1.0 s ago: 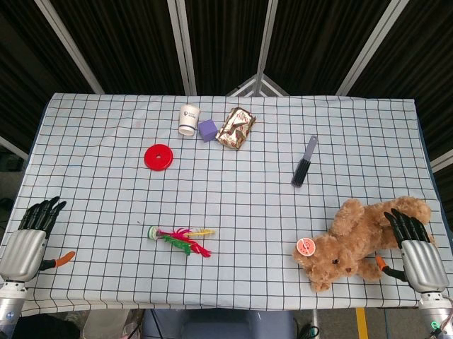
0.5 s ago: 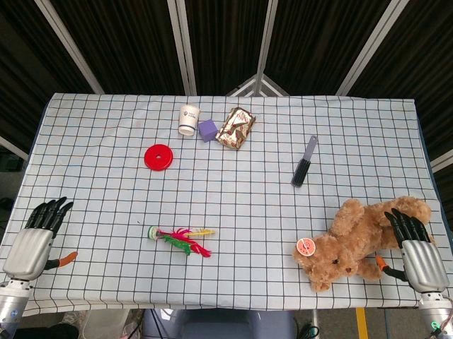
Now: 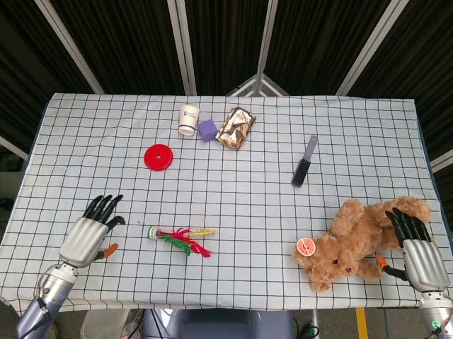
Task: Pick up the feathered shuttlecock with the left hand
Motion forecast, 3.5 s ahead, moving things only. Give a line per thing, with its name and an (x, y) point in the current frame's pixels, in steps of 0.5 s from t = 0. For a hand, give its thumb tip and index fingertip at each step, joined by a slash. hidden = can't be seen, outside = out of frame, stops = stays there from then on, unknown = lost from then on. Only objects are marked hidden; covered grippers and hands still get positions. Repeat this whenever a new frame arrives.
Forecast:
colorful feathered shuttlecock: (180, 239) (180, 239) (180, 239) (179, 239) (176, 233) (169, 218) (164, 216) (156, 227)
left robot hand: (117, 245)/(125, 223) (160, 250)/(167, 234) (183, 254)/(187, 245) (186, 253)/(187, 249) (178, 243)/(176, 240) (166, 224)/(163, 221) (163, 224)/(160, 221) (155, 237)/(162, 190)

